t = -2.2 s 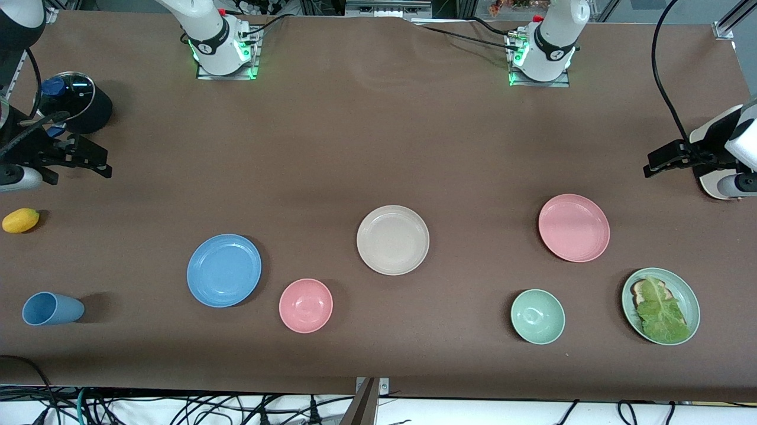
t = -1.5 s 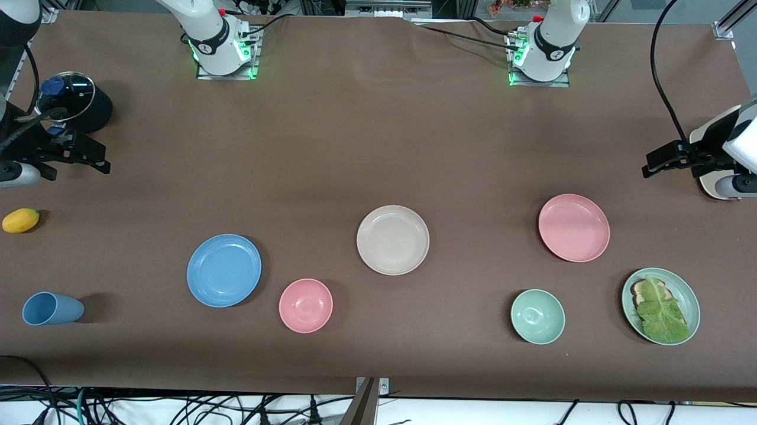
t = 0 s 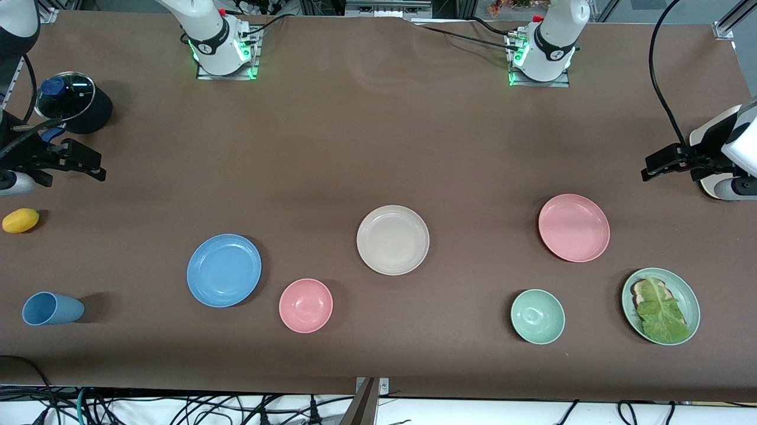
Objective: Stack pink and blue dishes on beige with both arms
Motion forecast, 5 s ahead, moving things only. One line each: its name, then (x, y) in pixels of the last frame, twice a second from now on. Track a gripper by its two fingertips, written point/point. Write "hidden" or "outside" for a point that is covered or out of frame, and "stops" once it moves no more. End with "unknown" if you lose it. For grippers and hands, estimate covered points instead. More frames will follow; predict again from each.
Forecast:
pink plate: (574, 228) (574, 228) (574, 228) (574, 228) (574, 228) (574, 228) (574, 228) (574, 226) (573, 222) (537, 218) (461, 219)
robot's left gripper: (644, 176)/(690, 176) (644, 176)/(689, 176) (646, 176)/(691, 176) (647, 184)/(691, 182) (629, 219)/(665, 214) (613, 239)/(647, 237) (596, 227)/(627, 227) (595, 222)/(611, 223) (603, 222)/(606, 222) (589, 214)/(591, 214) (490, 208)/(492, 208)
robot's right gripper: (53, 182)/(102, 177) (55, 187)/(104, 181) (55, 187)/(104, 181) (55, 187)/(104, 181) (60, 190)/(108, 184) (94, 212)/(138, 206) (125, 240)/(166, 234) (148, 260)/(185, 254) (164, 264)/(198, 260) stops

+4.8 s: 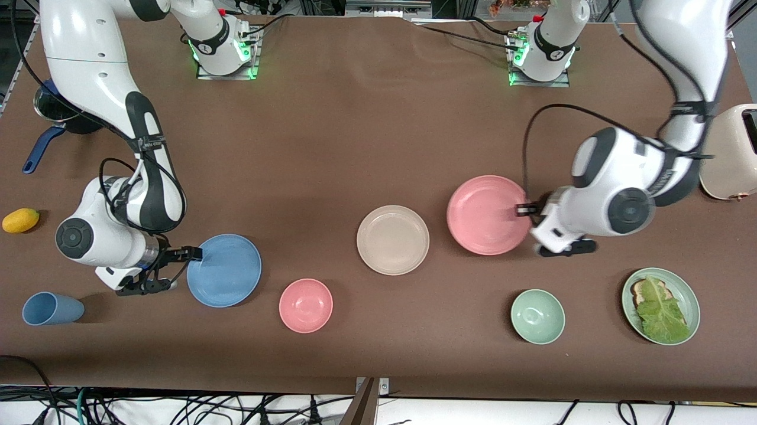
pink plate: (488, 215) (417, 227) (397, 237) (393, 240) (393, 240) (393, 240) (393, 240) (393, 240) (393, 240) hidden hidden
blue plate: (224, 270) (224, 270) (224, 270) (225, 268) (226, 264) (234, 256) (296, 244) (356, 242) (391, 244) (394, 241) (394, 239)
robot's left gripper: (526, 207)/(528, 207) (449, 215)/(451, 215) (431, 226)/(441, 224) (461, 239)/(492, 228) (544, 250)/(577, 241) (605, 242)/(642, 240) (624, 186)/(669, 188) (632, 167)/(678, 169) stops
robot's right gripper: (166, 261)/(198, 257) (171, 266)/(202, 262) (175, 266)/(203, 263) (182, 266)/(199, 264) (189, 268)/(191, 268) (186, 264)/(187, 263) (254, 248)/(255, 248) (323, 234)/(325, 234) (353, 235)/(354, 235) (360, 231)/(362, 232) (359, 231)/(360, 232)

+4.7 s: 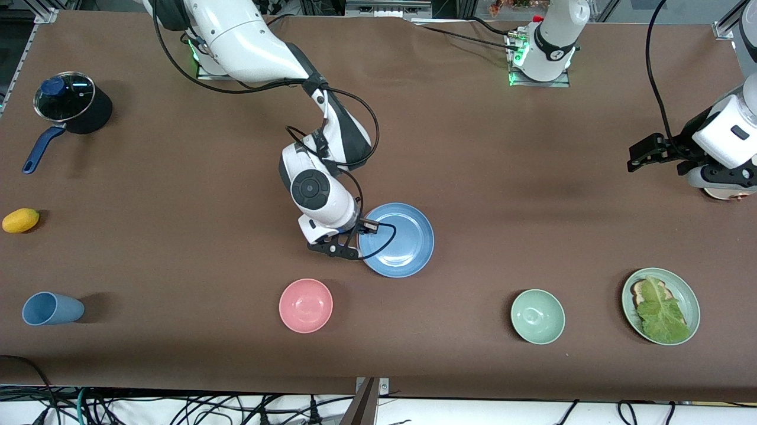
robot's right gripper: (360, 231)/(362, 231) (357, 231)/(359, 232) (328, 236)/(352, 241) (231, 243)/(268, 248) (143, 185)/(186, 188) (108, 165)/(151, 165) (115, 170)/(159, 170) (119, 174)/(163, 175) (120, 175)/(164, 176) (119, 178)/(163, 178) (89, 163)/(136, 162)

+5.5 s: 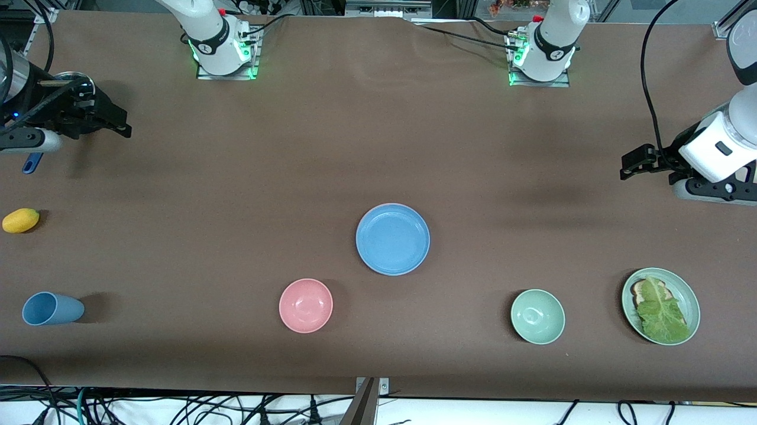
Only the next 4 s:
robot's right gripper: (80, 135)/(127, 134) (78, 136)/(125, 134) (71, 140)/(119, 139) (72, 142)/(120, 142) (72, 142)/(120, 142) (71, 143)/(119, 143) (69, 143)/(117, 143) (69, 146)/(117, 146) (65, 150)/(112, 151)

